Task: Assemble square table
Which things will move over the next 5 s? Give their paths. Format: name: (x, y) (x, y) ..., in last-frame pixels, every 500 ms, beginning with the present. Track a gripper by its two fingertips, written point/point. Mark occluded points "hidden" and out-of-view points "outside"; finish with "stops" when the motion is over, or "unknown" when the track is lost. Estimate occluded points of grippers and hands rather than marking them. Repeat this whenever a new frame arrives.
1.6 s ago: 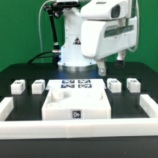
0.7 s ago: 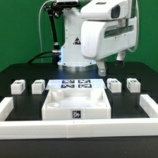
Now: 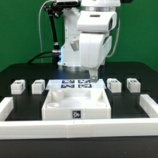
white square tabletop: (77, 103) (77, 103) (77, 103) (77, 103) (77, 103) (77, 103) (77, 105) (81, 106) (89, 106) (97, 107) (108, 109)
gripper: (95, 81)/(99, 73) (91, 85)/(89, 76) (86, 85)/(85, 76) (81, 88)/(80, 80) (81, 98)/(81, 88) (81, 100)/(81, 90) (81, 95)/(81, 94) (81, 95)/(81, 94) (94, 96)/(93, 96) (96, 97)/(96, 96) (107, 99)/(107, 98)

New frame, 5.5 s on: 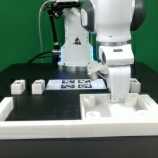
gripper: (114, 100)/(113, 99) (115, 103)/(111, 96) (115, 105)/(111, 95) (116, 87)/(117, 80) (119, 84)/(124, 77) (114, 81)/(129, 77) (120, 80)/(142, 77) (125, 79)/(147, 77) (125, 78)/(146, 77) (126, 78)/(146, 75) (124, 78)/(144, 76)

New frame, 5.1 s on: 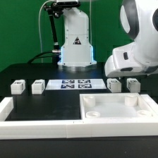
white table leg with tags: (134, 85) (134, 85) (134, 85) (135, 85) (136, 84) (134, 78) (134, 71) (134, 71) (135, 71) (136, 70) (135, 69)
gripper: (124, 78)/(143, 76) (126, 80)/(145, 78) (126, 85)/(145, 83) (130, 85)/(141, 84) (131, 85)/(139, 84) (130, 78)/(139, 77) (128, 70)/(137, 69) (129, 70)/(138, 69) (129, 71)/(139, 70) (130, 69)/(141, 67) (130, 68)/(141, 66)

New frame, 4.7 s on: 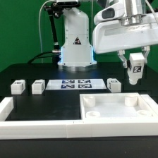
white table leg with tags: (136, 68) (135, 70) (137, 74) (137, 76) (142, 84) (145, 90) (147, 93) (148, 98) (146, 97) (145, 97) (144, 98)
gripper: (131, 67)/(141, 65) (130, 68)/(141, 67) (131, 72)/(142, 71) (130, 73)/(142, 72) (137, 83)/(150, 81) (137, 86)/(149, 85) (139, 91)/(151, 89) (140, 96)/(152, 94) (138, 96)/(150, 94) (133, 97)/(156, 94) (129, 96)/(156, 92)

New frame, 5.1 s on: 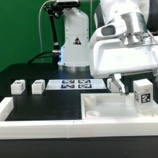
gripper: (127, 93)/(154, 90) (126, 91)/(153, 87) (127, 92)/(154, 85) (130, 92)/(156, 84) (138, 91)/(150, 87) (137, 91)/(150, 88) (136, 90)/(151, 89) (139, 89)/(152, 90) (141, 88)/(152, 91) (134, 88)/outside (131, 91)/outside

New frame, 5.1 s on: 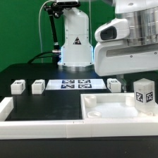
gripper: (131, 91)/outside (133, 93)/outside (134, 96)/(156, 86) (139, 93)/(150, 89) (138, 93)/(150, 89) (137, 93)/(151, 92) (137, 92)/(150, 93) (139, 91)/(150, 94) (131, 91)/outside (129, 94)/outside (131, 96)/(157, 89)

